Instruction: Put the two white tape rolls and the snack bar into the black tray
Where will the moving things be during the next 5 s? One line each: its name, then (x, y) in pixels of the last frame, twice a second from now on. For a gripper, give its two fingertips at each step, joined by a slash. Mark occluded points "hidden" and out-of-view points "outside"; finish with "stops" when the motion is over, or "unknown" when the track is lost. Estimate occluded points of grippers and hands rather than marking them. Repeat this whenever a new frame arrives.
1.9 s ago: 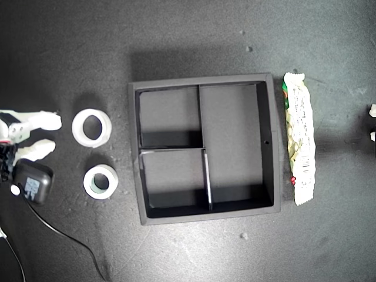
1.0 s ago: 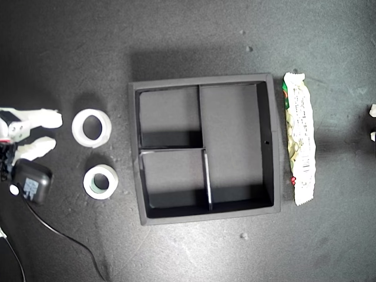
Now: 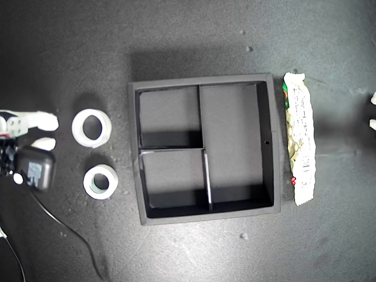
thin white tape roll: (92, 128) (92, 128) (92, 128) (92, 128) (92, 128) (89, 126) (102, 116) (127, 102) (142, 93) hidden hidden
wrapped snack bar: (300, 139) (300, 139) (300, 139) (300, 139) (300, 139) (300, 139) (300, 139) (300, 139) (302, 139) (307, 140) (301, 149)
left gripper: (58, 123)/(55, 143) (87, 158)/(85, 169) (98, 143)/(92, 163) (88, 128)/(75, 153) (95, 128)/(79, 152) (95, 128)/(83, 146) (110, 119)/(100, 133) (138, 104)/(127, 118) (160, 97)/(149, 111) (175, 102)/(165, 115) (186, 106)/(174, 120)
right gripper: (371, 100)/(370, 123) (355, 101)/(353, 109) (357, 88)/(354, 93) (358, 100)/(354, 118) (354, 112)/(351, 129) (364, 100)/(359, 128) (350, 107)/(353, 136) (314, 135)/(334, 155) (292, 150)/(321, 164) (292, 146)/(319, 158) (282, 153)/(308, 163)

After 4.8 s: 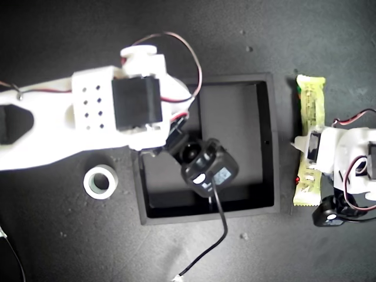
thick white tape roll: (100, 182) (100, 182) (100, 182) (100, 182) (100, 182) (100, 182) (100, 182) (115, 179) (132, 176) (150, 174) (168, 172)
wrapped snack bar: (310, 140) (288, 161) (266, 183) (252, 178) (244, 158) (243, 153) stops
left gripper: (184, 105)/(174, 118) (187, 109)/(175, 123) (190, 113)/(175, 128) (160, 139)/(143, 160) (108, 178)/(88, 208) (103, 180)/(84, 211) (105, 184)/(88, 213) (120, 182)/(105, 206) (138, 178)/(126, 197) (156, 174)/(145, 191) (173, 170)/(162, 189)
right gripper: (292, 144)/(317, 154) (267, 167)/(294, 176) (241, 190)/(272, 198) (244, 165)/(279, 176) (266, 108)/(306, 126) outside outside outside outside outside outside

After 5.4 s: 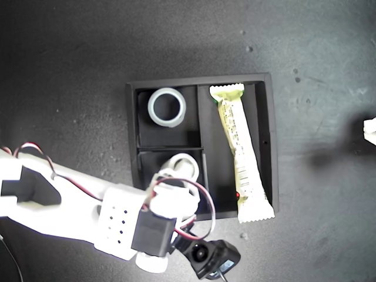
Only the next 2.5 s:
thick white tape roll: (182, 170) (174, 180) stops
left gripper: (187, 167)/(176, 187) (136, 154)/(124, 177) (53, 136)/(47, 149) (47, 128)/(44, 139) (54, 130)/(52, 140) (57, 132)/(55, 142)

